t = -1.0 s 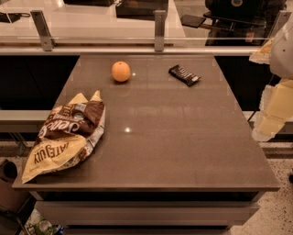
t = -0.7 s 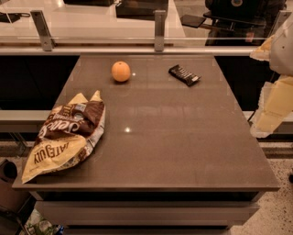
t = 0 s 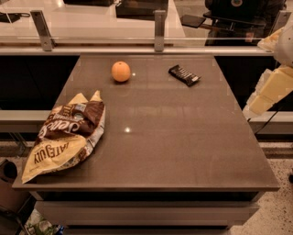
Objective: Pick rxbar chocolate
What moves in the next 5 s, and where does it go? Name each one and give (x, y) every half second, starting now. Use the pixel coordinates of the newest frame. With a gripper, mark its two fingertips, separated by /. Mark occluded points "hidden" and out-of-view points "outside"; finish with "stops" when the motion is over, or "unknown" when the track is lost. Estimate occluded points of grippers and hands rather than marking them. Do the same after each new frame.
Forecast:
robot gripper: (247, 115)/(259, 45) (232, 106)/(252, 46) (217, 97)/(244, 48) (204, 90)/(237, 50) (197, 87)/(231, 51) (190, 83)/(224, 53) (184, 83)/(218, 56) (180, 84)/(213, 59) (175, 85)/(208, 62) (172, 87)/(204, 66) (169, 85)/(197, 66)

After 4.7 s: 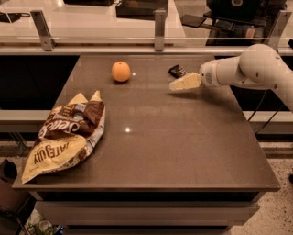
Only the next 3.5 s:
black rxbar chocolate bar: (185, 76) (185, 76) (184, 76) (183, 76) (183, 75) (185, 73) (189, 66) (194, 59)
robot gripper: (171, 87)/(202, 67) (168, 84)/(195, 66) (169, 80)/(190, 67) (173, 77)/(185, 68) (175, 75)/(183, 68) (177, 73)/(185, 65) (182, 66)/(190, 59) (187, 59)/(194, 52)

